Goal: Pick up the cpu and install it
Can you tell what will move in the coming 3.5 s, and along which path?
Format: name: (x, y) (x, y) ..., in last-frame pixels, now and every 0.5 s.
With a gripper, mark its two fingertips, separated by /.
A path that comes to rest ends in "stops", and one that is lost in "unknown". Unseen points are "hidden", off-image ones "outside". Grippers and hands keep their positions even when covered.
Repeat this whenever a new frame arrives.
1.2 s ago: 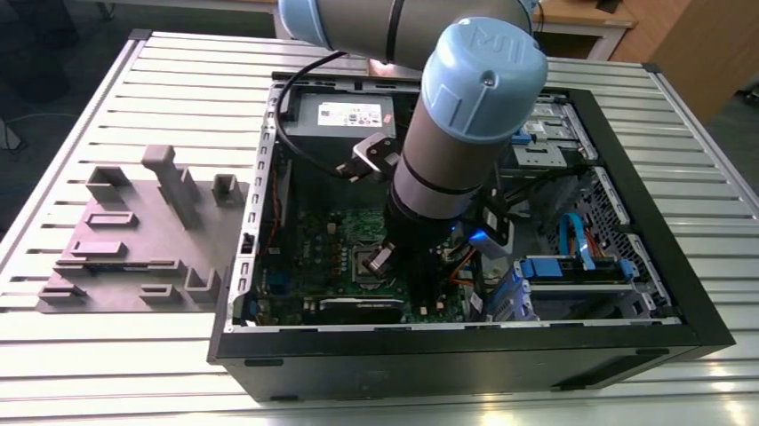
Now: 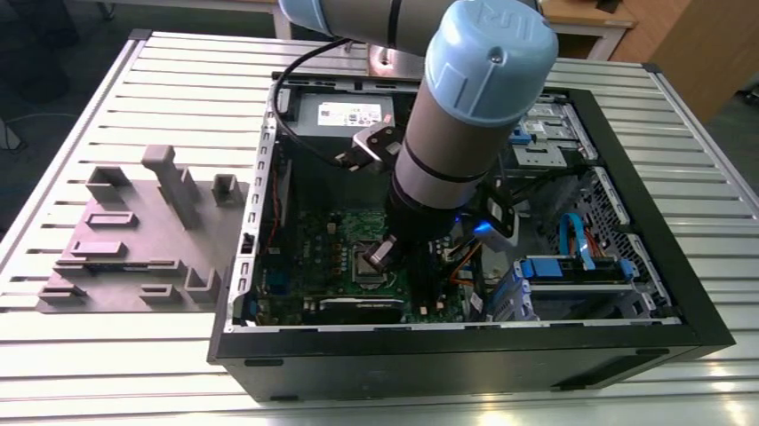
gripper: (402, 269)/(402, 269) (394, 269)/(394, 269) (390, 269)/(390, 269) (390, 267)/(390, 267) (391, 261)/(391, 261) (386, 261)/(386, 261) (383, 258)/(383, 258) (384, 254)/(383, 254)

